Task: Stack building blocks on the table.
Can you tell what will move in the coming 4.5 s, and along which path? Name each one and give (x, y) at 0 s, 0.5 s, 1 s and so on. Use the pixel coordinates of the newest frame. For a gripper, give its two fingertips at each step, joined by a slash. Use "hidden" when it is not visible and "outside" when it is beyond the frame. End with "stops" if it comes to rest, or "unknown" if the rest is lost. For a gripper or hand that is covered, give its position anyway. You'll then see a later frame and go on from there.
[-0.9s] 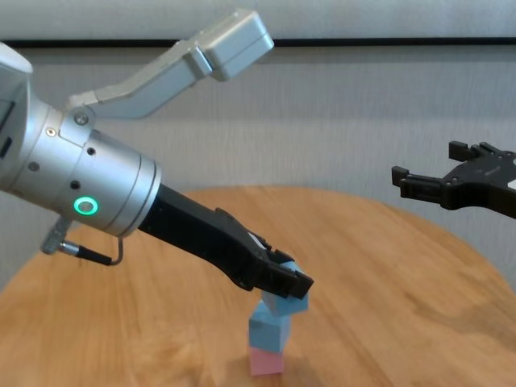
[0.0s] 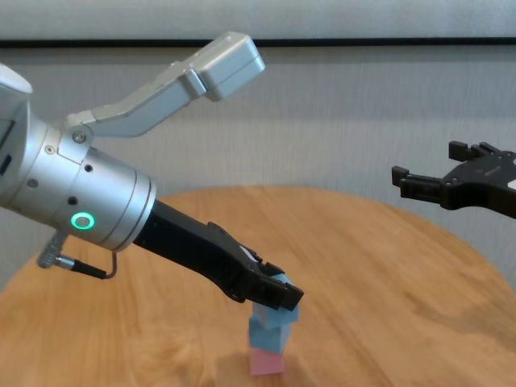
robot's left gripper: (285, 272)/(299, 288) (283, 269)/(298, 285) (282, 268)/(296, 283) (281, 267)/(295, 282) (280, 265)/(298, 284) (277, 257)/(306, 288) (269, 215)/(307, 243) (193, 137)/(239, 148) (119, 108)/(172, 117) (121, 108)/(175, 118)

